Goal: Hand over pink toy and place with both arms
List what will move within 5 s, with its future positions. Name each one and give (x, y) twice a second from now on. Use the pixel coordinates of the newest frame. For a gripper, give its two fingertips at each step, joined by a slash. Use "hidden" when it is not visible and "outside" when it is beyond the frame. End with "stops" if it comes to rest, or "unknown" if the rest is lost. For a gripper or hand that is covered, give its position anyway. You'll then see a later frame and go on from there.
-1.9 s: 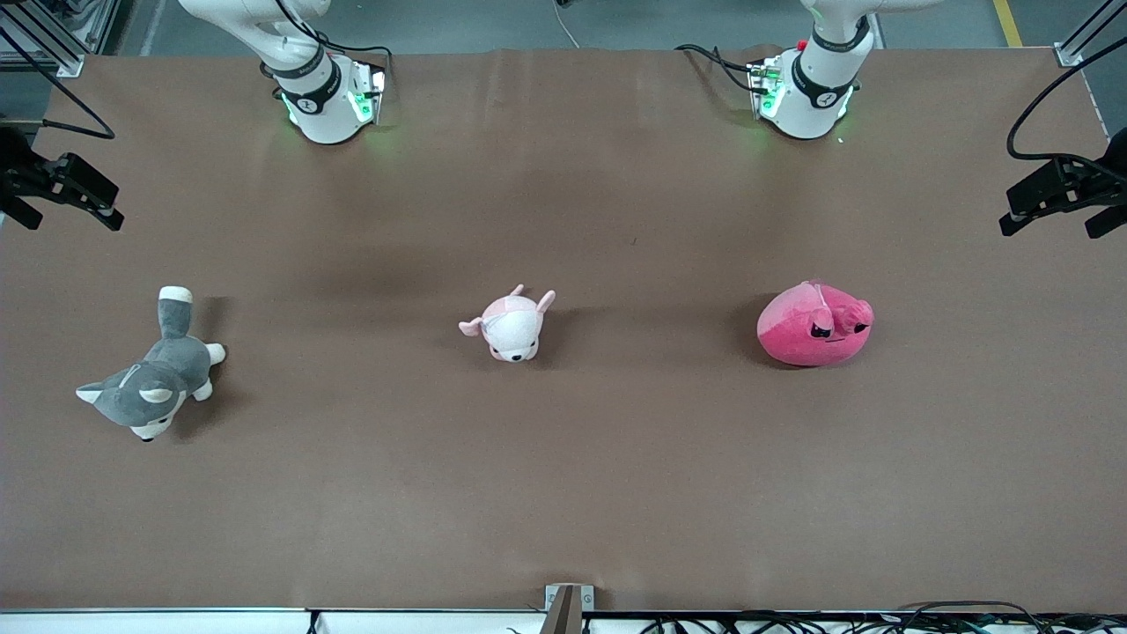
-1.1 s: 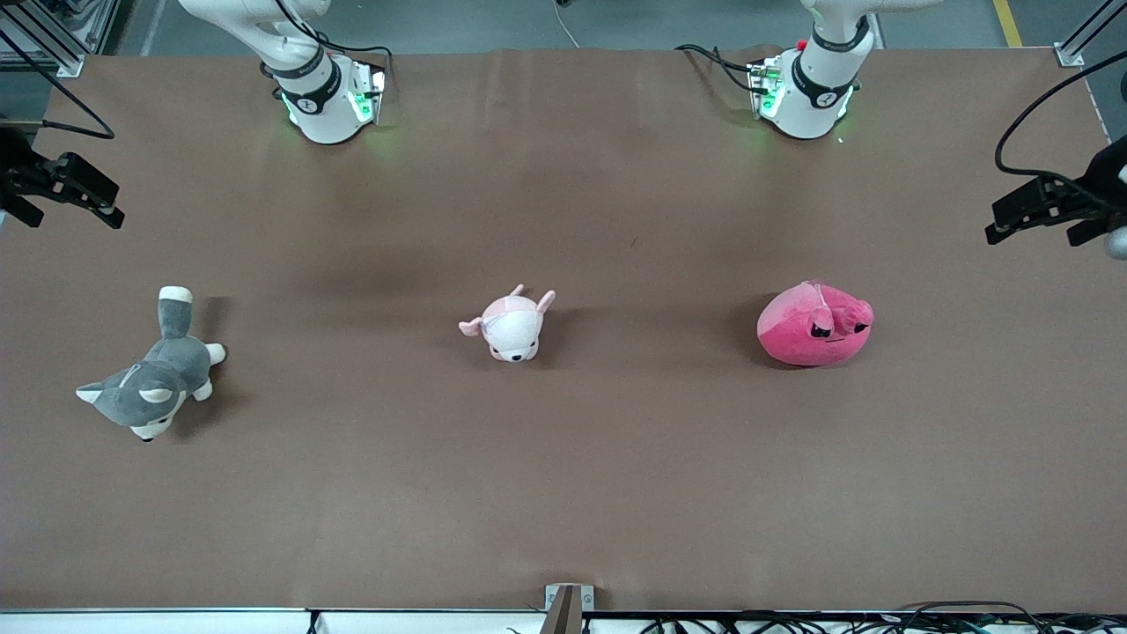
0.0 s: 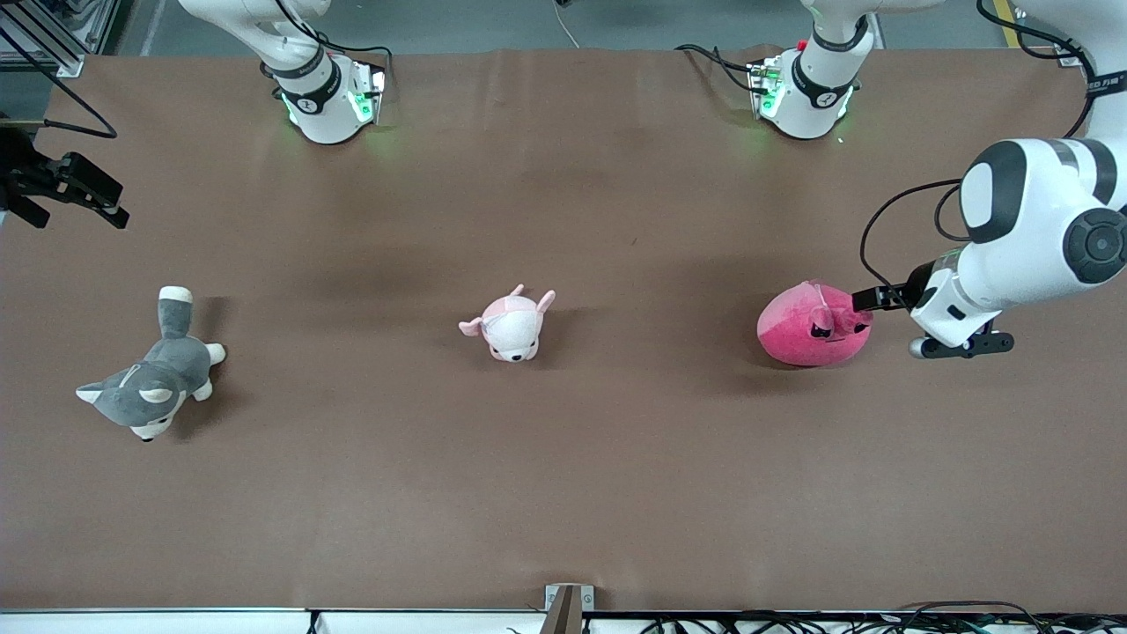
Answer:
round bright pink plush toy: (814, 326) (814, 326) (810, 327) (785, 337) (715, 312) (626, 271) (557, 247) (509, 239) (492, 228) stops
robot's left gripper: (857, 307)/(909, 302) (850, 314)/(894, 309) (851, 322)/(859, 320) (822, 322)/(828, 320) (748, 295)/(754, 292) (628, 232)/(635, 230) (524, 207)/(531, 205) (490, 189)/(497, 188) stops
robot's right gripper: (48, 222)/(122, 222) (73, 233)/(143, 232) (154, 236)/(209, 228) (251, 226)/(289, 213) (303, 208)/(334, 197) (309, 209)/(336, 199) (311, 215)/(338, 205) (339, 207)/(367, 200) (395, 196)/(429, 184) (412, 209)/(447, 198) (429, 204)/(465, 192)

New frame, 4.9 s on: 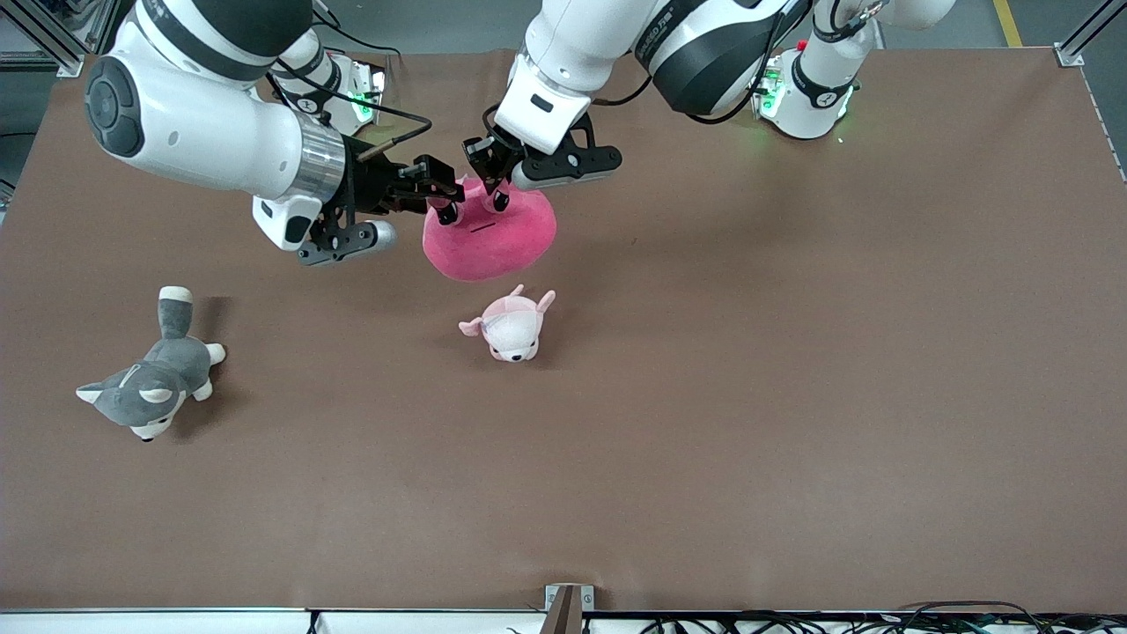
round bright pink plush toy: (490, 231) (491, 231) (495, 231) (498, 231) (492, 234) (467, 240) (423, 257) (350, 306) (341, 327) (332, 348) (328, 354)
robot's left gripper: (487, 188)/(495, 187) (488, 189)/(495, 188) (490, 191)/(496, 190) (490, 191)/(496, 190) (491, 192)/(497, 191) (480, 197)/(525, 191) (574, 154)/(642, 147) (756, 114)/(832, 107) (923, 166)/(1002, 166) (990, 198)/(1067, 198) (991, 226)/(1070, 226)
robot's right gripper: (427, 205)/(462, 194) (430, 207)/(463, 196) (426, 218)/(456, 209) (435, 214)/(459, 207) (449, 210)/(453, 208) (436, 199)/(441, 197) (386, 222)/(390, 221) (303, 292)/(307, 292) (282, 334)/(286, 334) (294, 341)/(297, 340) (285, 351)/(291, 350)

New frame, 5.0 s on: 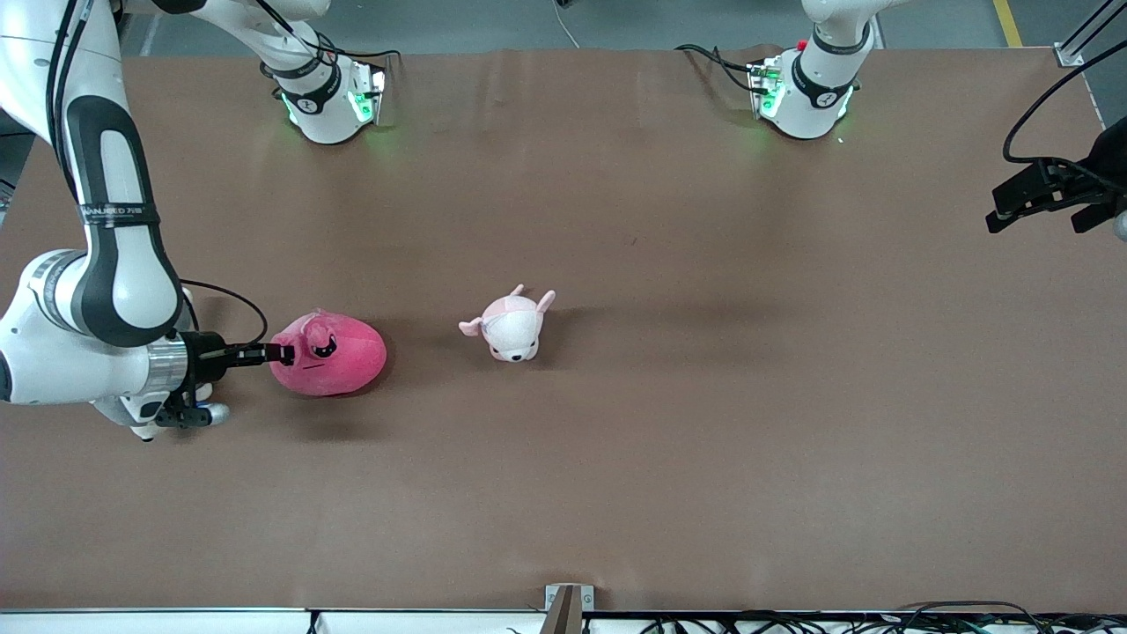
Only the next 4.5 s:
robot's left gripper: (993, 227)/(1072, 226) (1019, 233)/(1098, 229) (1023, 237)/(1101, 233) (1027, 242)/(1104, 237) (1009, 242)/(1086, 239) (1002, 243)/(1080, 240) (1005, 242)/(1084, 238) (1007, 237)/(1086, 234) (988, 216)/(1063, 216) (985, 213)/(1060, 213)
robot's right gripper: (283, 353)/(290, 352) (210, 366)/(249, 361) (126, 330)/(183, 322) (74, 270)/(139, 268) (28, 273)/(97, 275) (22, 272)/(94, 274) (36, 250)/(107, 252) (35, 249)/(108, 251) (40, 243)/(112, 245) (41, 235)/(114, 237)

